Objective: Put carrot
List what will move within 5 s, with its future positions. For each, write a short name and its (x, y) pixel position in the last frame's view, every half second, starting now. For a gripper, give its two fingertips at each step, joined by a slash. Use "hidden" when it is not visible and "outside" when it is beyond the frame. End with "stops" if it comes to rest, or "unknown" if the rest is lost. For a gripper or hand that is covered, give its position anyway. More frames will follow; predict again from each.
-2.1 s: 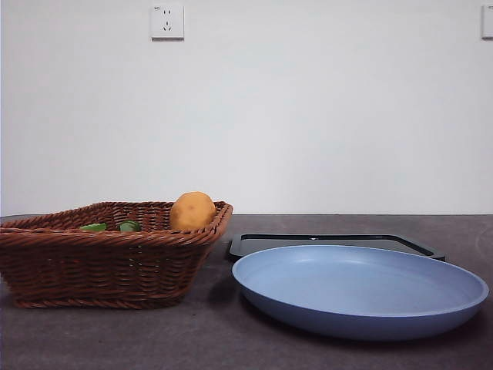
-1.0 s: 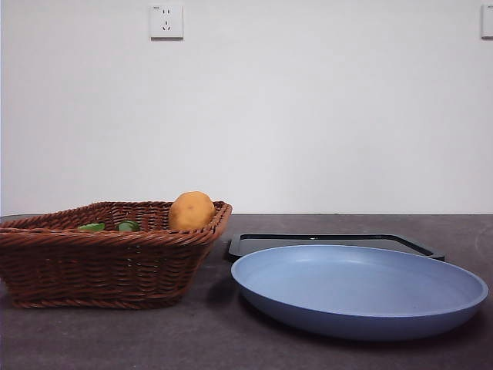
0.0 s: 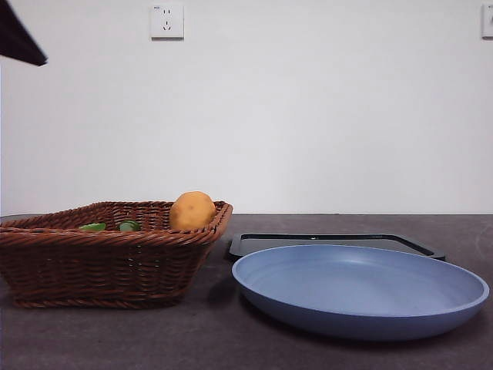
blue plate: (360, 291) (359, 291) (360, 269) (380, 198) (382, 188) (382, 187) (379, 183) (372, 181) (363, 187) (349, 193) (321, 230)
carrot with green leaves: (91, 250) (91, 250) (91, 250) (91, 250) (89, 250) (88, 230) (162, 113) (296, 80) (345, 167) (337, 174) (310, 220)
left gripper: (47, 59)/(43, 65) (72, 43)/(45, 75) (79, 59)/(46, 90) (104, 148)/(52, 168) (106, 243)/(57, 245) (104, 239)/(65, 237) (176, 116)/(151, 123) (309, 85)/(282, 98) (329, 120)/(291, 129) (274, 15)/(241, 30) outside
right gripper: outside (444, 259)/(482, 279) (451, 270)/(460, 277) (477, 198)/(486, 207) (479, 186)/(488, 196) (478, 186)/(488, 196) (473, 182)/(483, 192) (466, 180)/(475, 190) (453, 182)/(462, 191) (431, 184)/(440, 190) (384, 225)/(390, 229)

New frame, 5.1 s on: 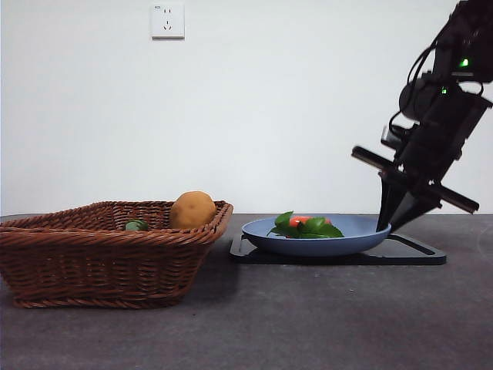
right gripper: (377, 231)/(384, 235) (376, 230)/(403, 239) (434, 132)/(441, 133) (471, 46)/(475, 52) (485, 68)/(488, 75) (485, 73)/(488, 81) (485, 73)/(488, 81) (485, 73)/(488, 81) (485, 72)/(488, 80) outside outside

